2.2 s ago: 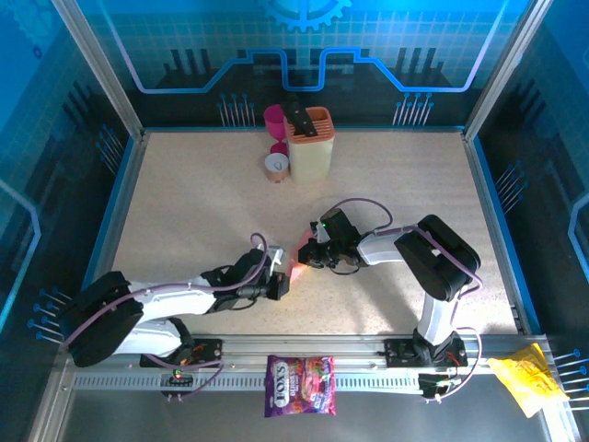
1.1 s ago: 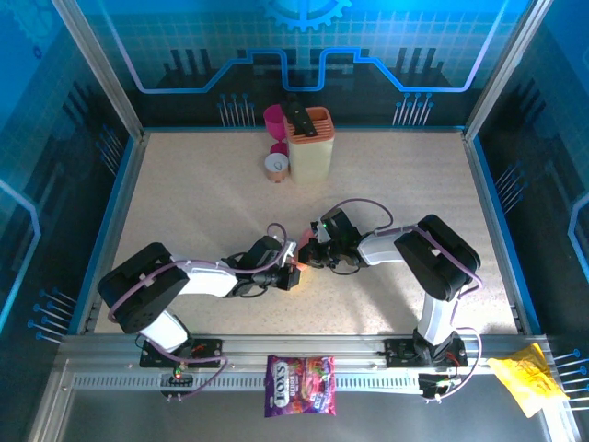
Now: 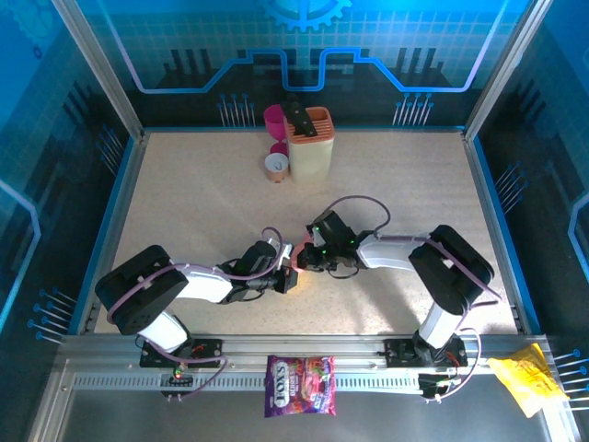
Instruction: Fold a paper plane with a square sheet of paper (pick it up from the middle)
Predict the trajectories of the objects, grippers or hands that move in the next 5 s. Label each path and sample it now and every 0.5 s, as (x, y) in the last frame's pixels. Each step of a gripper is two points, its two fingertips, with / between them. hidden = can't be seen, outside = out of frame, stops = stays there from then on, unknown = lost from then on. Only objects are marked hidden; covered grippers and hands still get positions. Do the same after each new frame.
robot's left gripper: (297, 276)/(297, 277) (298, 276)/(298, 276) (299, 274)/(300, 274) (301, 273)/(301, 273) (301, 272)/(302, 272) (301, 272)/(301, 272) (300, 273)/(300, 273) (291, 281)/(291, 281) (294, 268)/(294, 268) (304, 267)/(304, 267) (297, 274)/(297, 274)
robot's right gripper: (299, 265)/(299, 265) (299, 266)/(299, 266) (311, 252)/(311, 252) (318, 245)/(318, 245) (330, 230)/(330, 230) (344, 221)/(344, 221) (309, 244)/(309, 244) stops

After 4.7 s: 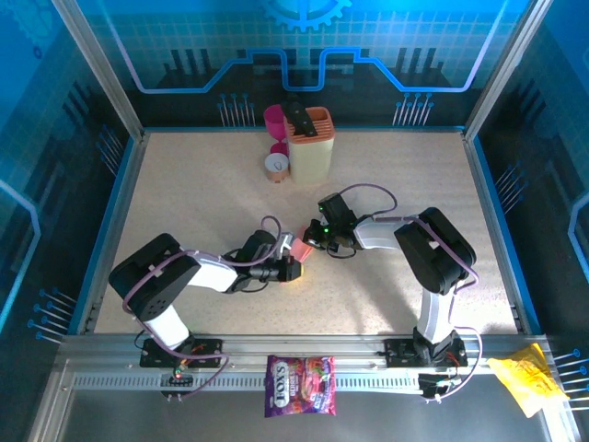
pink paper plane: (304, 247) (304, 247) (305, 247) (306, 247) (320, 237) (335, 228) (322, 237) (302, 250) (294, 255) (298, 257) (302, 259)
robot's left gripper: (302, 270)/(302, 270) (296, 275)/(296, 275) (296, 274)/(297, 274) (297, 274)/(298, 274) (298, 273)/(298, 273) (297, 273)/(298, 273) (289, 264)/(290, 264) (267, 243)/(277, 240) (270, 249)/(275, 247) (285, 256)/(292, 254) (299, 257)/(307, 256)
robot's right gripper: (306, 242)/(307, 242) (305, 242)/(305, 242) (300, 252)/(300, 252) (304, 253)/(304, 253) (331, 232)/(331, 232) (348, 226)/(348, 226) (299, 254)/(299, 254) (312, 229)/(312, 229) (314, 258)/(314, 258) stops

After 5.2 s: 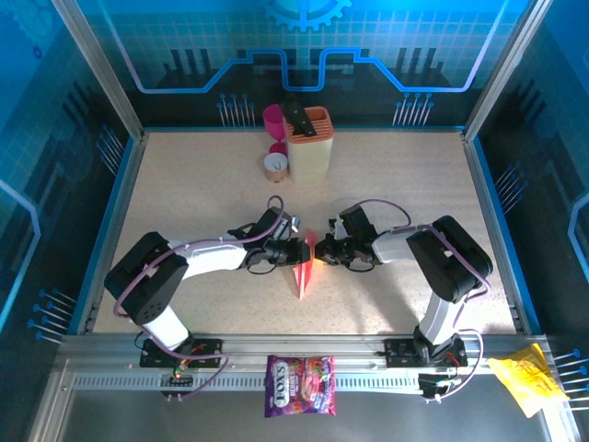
pink paper plane: (304, 260) (304, 258) (305, 257) (281, 253) (281, 259) (285, 259) stops
robot's left gripper: (303, 257)/(309, 256) (306, 262)/(312, 261) (303, 256)/(303, 256) (279, 248)/(280, 248) (271, 254)/(282, 258) (272, 258)/(288, 264) (273, 258)/(289, 263) (279, 249)/(296, 253) (279, 218)/(302, 221) (190, 183)/(230, 180) (146, 205)/(182, 195)
robot's right gripper: (312, 258)/(312, 258) (311, 258)/(311, 258) (315, 257)/(315, 257) (326, 258)/(326, 258) (324, 265)/(324, 265) (322, 269)/(322, 269) (323, 264)/(323, 264) (327, 261)/(327, 261) (333, 246)/(342, 248) (394, 201)/(428, 213) (413, 211)/(447, 219)

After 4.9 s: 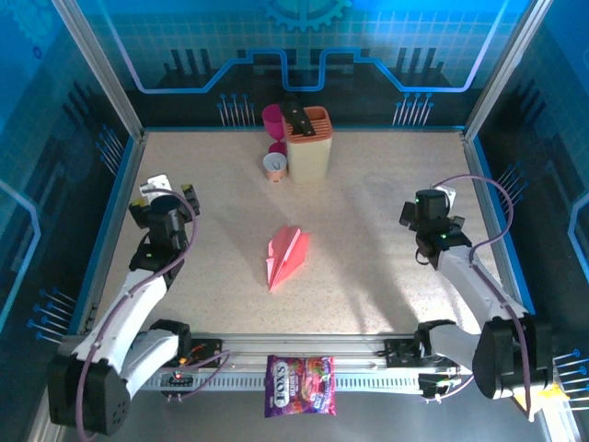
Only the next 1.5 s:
robot's left gripper: (144, 200)/(181, 189) (170, 219)/(202, 211) (185, 207)/(216, 204) (188, 206)/(220, 204)
robot's right gripper: (415, 209)/(449, 219) (397, 210)/(430, 213) (383, 207)/(414, 204) (383, 207)/(413, 204)

